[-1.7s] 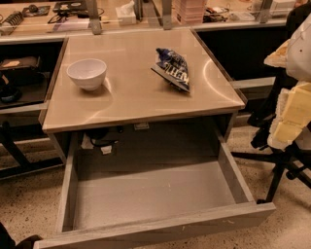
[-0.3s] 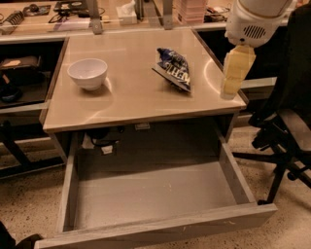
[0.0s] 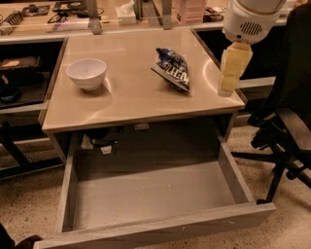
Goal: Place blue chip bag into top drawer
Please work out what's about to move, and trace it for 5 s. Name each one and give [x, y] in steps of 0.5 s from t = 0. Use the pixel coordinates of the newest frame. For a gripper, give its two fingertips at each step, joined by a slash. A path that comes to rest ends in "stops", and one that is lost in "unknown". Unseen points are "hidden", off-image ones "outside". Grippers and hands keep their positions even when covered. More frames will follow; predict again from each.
robot gripper with yellow fingers: [224, 94]/[223, 70] [209, 84]/[209, 61] [194, 75]/[195, 54] [185, 70]/[186, 51] [182, 73]/[183, 54] [178, 79]/[179, 60] [174, 85]/[176, 66] [173, 89]/[174, 71] [173, 86]/[174, 76] [174, 83]/[174, 79] [174, 83]/[174, 79]

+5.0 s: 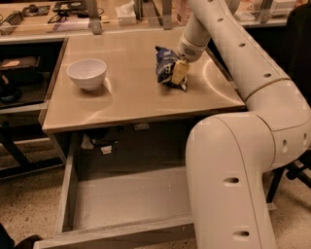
blue chip bag: [171, 69] [172, 66] [179, 65] [184, 67] [183, 75] [186, 78] [190, 90] [190, 107] [180, 139] [176, 154] [168, 168]
robot gripper with yellow fingers: [174, 83]/[174, 79] [177, 81]/[177, 77] [184, 81]/[183, 77] [190, 84]/[189, 80] [189, 91]/[188, 87] [192, 95]/[191, 91] [196, 108]/[196, 104] [197, 127]/[196, 122] [188, 160]/[188, 154] [184, 175]/[183, 169] [175, 188]/[175, 182]

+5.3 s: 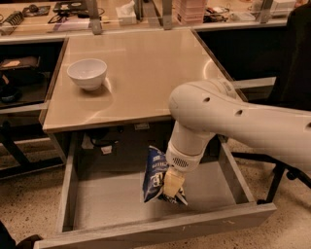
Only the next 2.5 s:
blue chip bag: [162, 177] [153, 181] [148, 184] stops
robot gripper with yellow fingers: [168, 196]/[168, 190] [159, 199]/[159, 193] [154, 200]/[154, 195] stops

